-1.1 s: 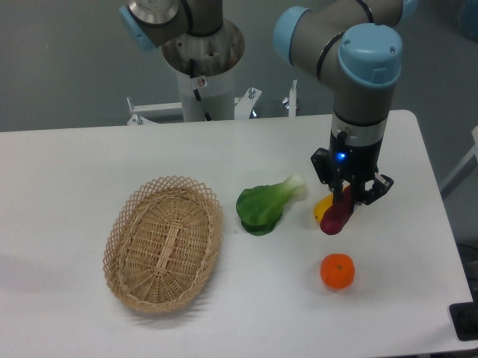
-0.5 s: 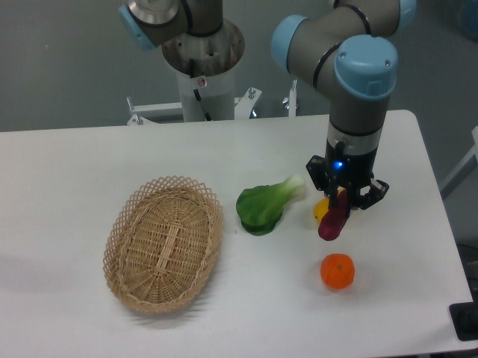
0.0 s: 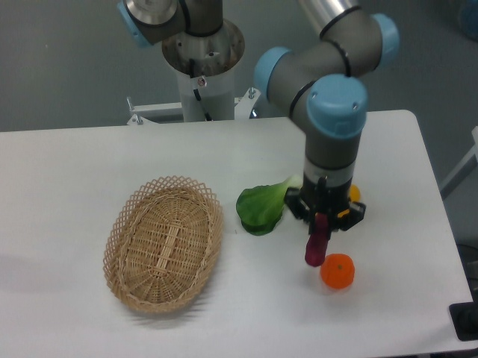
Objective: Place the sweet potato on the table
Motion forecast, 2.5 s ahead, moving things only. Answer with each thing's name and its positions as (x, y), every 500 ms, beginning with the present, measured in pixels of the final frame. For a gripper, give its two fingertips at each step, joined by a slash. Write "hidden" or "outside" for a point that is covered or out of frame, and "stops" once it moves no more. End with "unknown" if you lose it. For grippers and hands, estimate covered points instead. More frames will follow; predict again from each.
purple sweet potato: (317, 239) (292, 271) (268, 284) (257, 286) stops
gripper: (325, 232)/(318, 231) (298, 270)/(291, 269) (276, 281)/(269, 280) (262, 276)/(255, 274) (281, 278)/(241, 270) (313, 284)/(265, 280)

